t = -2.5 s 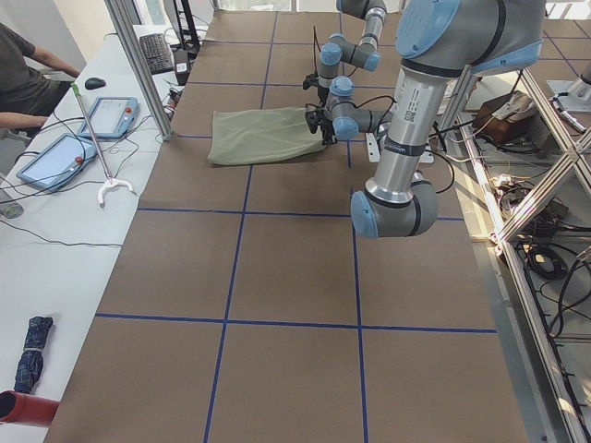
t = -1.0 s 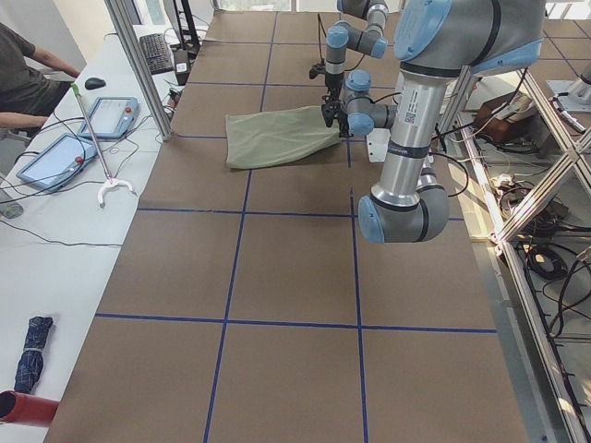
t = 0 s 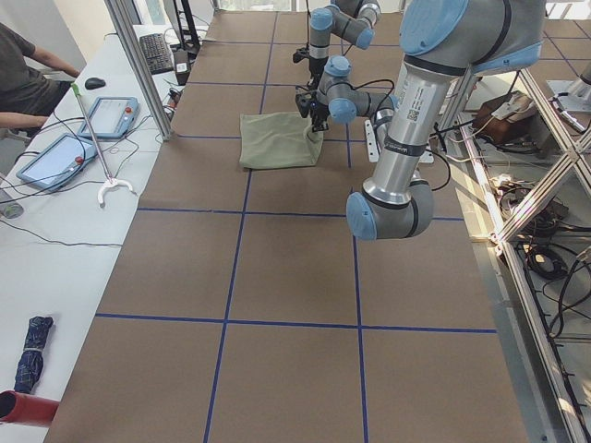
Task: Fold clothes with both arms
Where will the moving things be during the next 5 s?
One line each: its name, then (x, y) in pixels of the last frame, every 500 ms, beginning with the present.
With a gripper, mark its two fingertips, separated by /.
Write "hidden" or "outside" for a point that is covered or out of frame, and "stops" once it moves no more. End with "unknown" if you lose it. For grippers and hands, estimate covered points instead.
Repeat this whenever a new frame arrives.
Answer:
robot's left gripper: (314, 132)/(313, 130) (277, 138)/(277, 136) (260, 140)/(259, 137) (230, 152)/(226, 138) (220, 163)/(218, 145) (209, 176)/(211, 157) (206, 181)/(208, 161) (204, 182)/(206, 162) (204, 181)/(206, 161) (200, 181)/(202, 161) (183, 195)/(192, 175)
robot's right gripper: (316, 101)/(316, 100) (282, 111)/(283, 110) (262, 113)/(263, 113) (247, 111)/(252, 108) (243, 109)/(256, 103) (269, 129)/(276, 117) (270, 137)/(274, 124) (258, 137)/(262, 124) (239, 129)/(244, 116) (229, 117)/(234, 105) (234, 84)/(237, 73)

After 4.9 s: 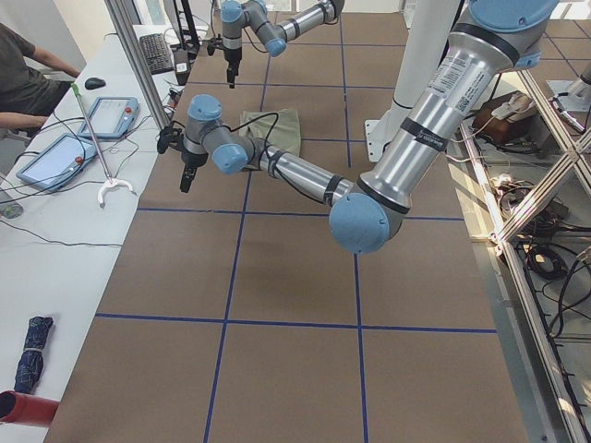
robot's left gripper: (185, 192)/(192, 172) (171, 236)/(187, 214) (181, 290)/(199, 263) (199, 309)/(214, 280) (223, 321)/(237, 291) (240, 331)/(255, 300) (247, 337)/(261, 305) (247, 337)/(261, 305) (252, 332)/(259, 299) (253, 328)/(257, 295) (252, 328)/(257, 295)
robot's right gripper: (233, 89)/(237, 77) (245, 47)/(245, 37) (266, 21)/(264, 13) (277, 22)/(276, 15) (281, 20)/(281, 12) (287, 16)/(288, 10) (290, 10)/(292, 4) (288, 5)/outside stops

